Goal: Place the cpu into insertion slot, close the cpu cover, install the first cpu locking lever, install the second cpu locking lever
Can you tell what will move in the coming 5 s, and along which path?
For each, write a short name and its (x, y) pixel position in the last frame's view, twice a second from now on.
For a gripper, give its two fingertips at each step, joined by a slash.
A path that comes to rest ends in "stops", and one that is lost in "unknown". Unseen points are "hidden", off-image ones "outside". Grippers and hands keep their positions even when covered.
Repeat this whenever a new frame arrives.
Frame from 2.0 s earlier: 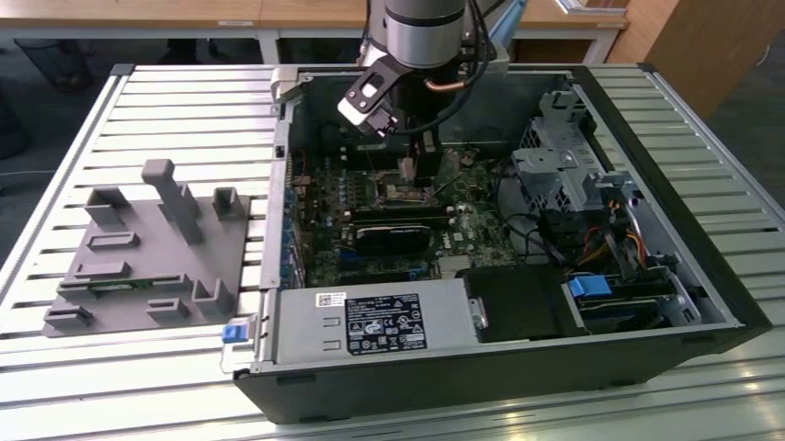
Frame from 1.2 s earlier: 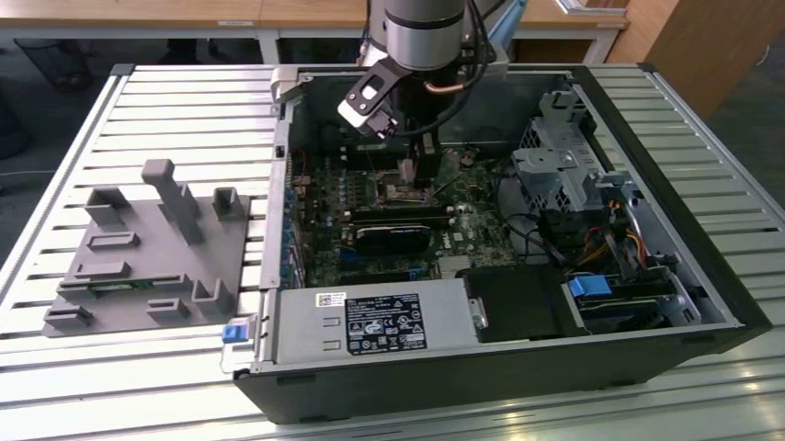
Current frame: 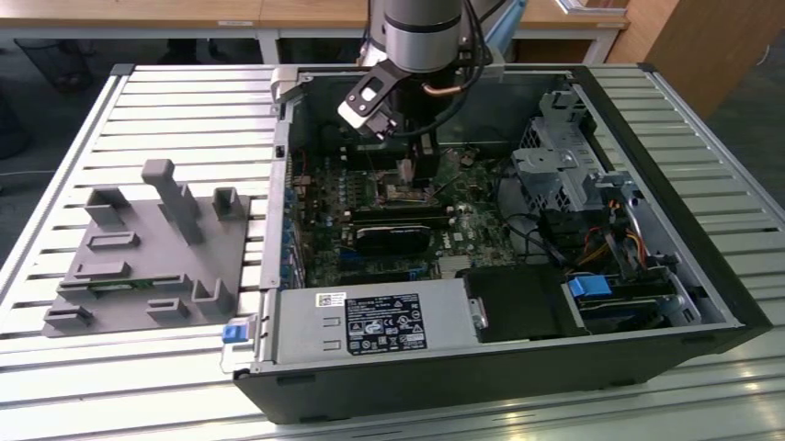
gripper: (422, 189)/(418, 166) (421, 188)/(417, 165) (420, 189)/(416, 167) (419, 191)/(414, 168) (417, 192)/(412, 169) (416, 194)/(411, 171) (415, 196)/(410, 174) (414, 197)/(410, 175) stops

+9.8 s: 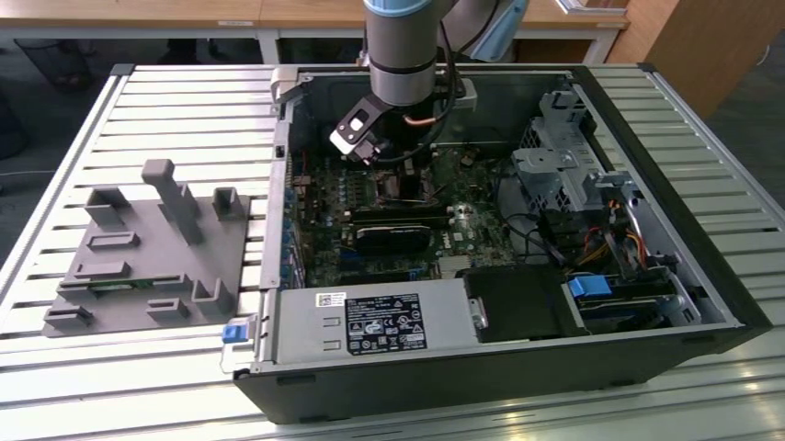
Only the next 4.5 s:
gripper: (408, 205)/(404, 180) (408, 204)/(404, 179) (408, 202)/(404, 176) (408, 198)/(405, 177) (408, 193)/(406, 182) (407, 188)/(406, 185) stops

